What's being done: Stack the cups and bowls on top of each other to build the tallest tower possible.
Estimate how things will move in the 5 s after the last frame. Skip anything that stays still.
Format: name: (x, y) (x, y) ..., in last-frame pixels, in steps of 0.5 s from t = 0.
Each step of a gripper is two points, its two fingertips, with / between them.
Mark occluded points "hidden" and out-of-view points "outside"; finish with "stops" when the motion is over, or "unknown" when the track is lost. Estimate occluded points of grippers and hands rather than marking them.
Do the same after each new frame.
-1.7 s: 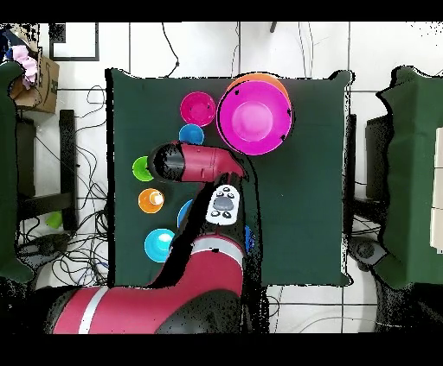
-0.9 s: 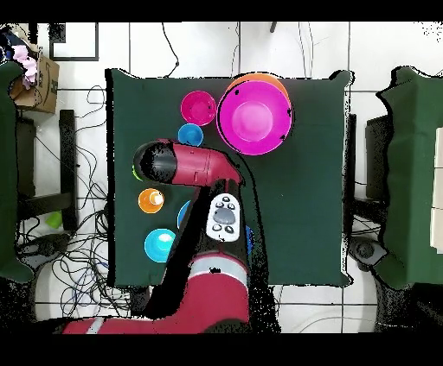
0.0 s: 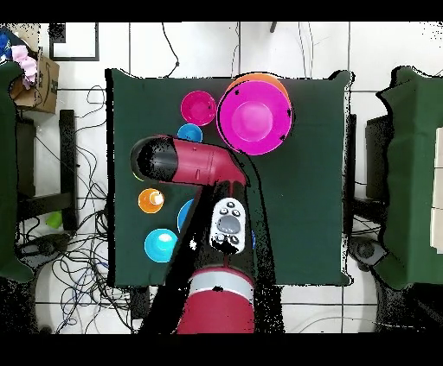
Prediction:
small blue cup: (190, 136) (190, 136) (192, 136) hidden hidden (206, 140) (191, 137) stops
gripper: (172, 141)/(186, 145) (170, 133)/(183, 136) (178, 135)/(190, 139) (184, 129)/(196, 133) (184, 129)/(197, 133) (191, 136)/(204, 141) (195, 137)/(208, 142) (195, 140)/(207, 145) (191, 141)/(204, 145) (175, 140)/(188, 144) (174, 142)/(186, 146)

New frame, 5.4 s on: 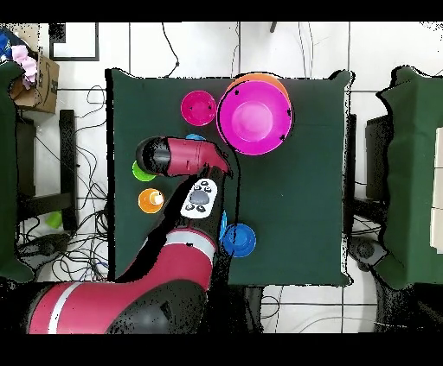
small blue cup: (195, 144) (202, 144) (206, 143) (206, 143) (203, 145) hidden hidden hidden hidden hidden hidden
gripper: (183, 147)/(195, 151) (188, 147)/(196, 149) (194, 145)/(194, 145) (194, 145)/(194, 145) (189, 149)/(189, 149) (188, 147)/(188, 147) (196, 153)/(196, 153) (204, 155)/(204, 155) (283, 153)/(283, 153) (311, 159)/(311, 159) (293, 149)/(293, 149)

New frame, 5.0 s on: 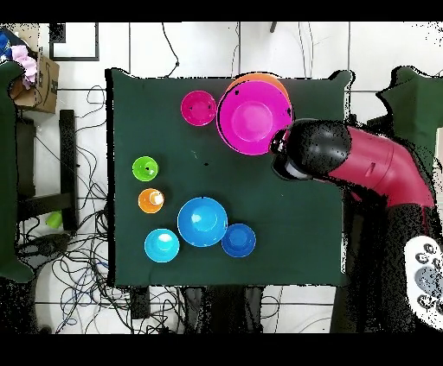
large magenta bowl: (254, 117) (254, 117) (255, 119) (258, 119) (263, 119) (253, 114) stops
gripper: (293, 149)/(293, 149) (284, 144)/(284, 144) (278, 144)/(278, 144) (276, 149)/(276, 149) (275, 147)/(275, 147) (275, 138)/(275, 138) (273, 133)/(273, 133) (266, 130)/(266, 130) (258, 123)/(258, 123) stops

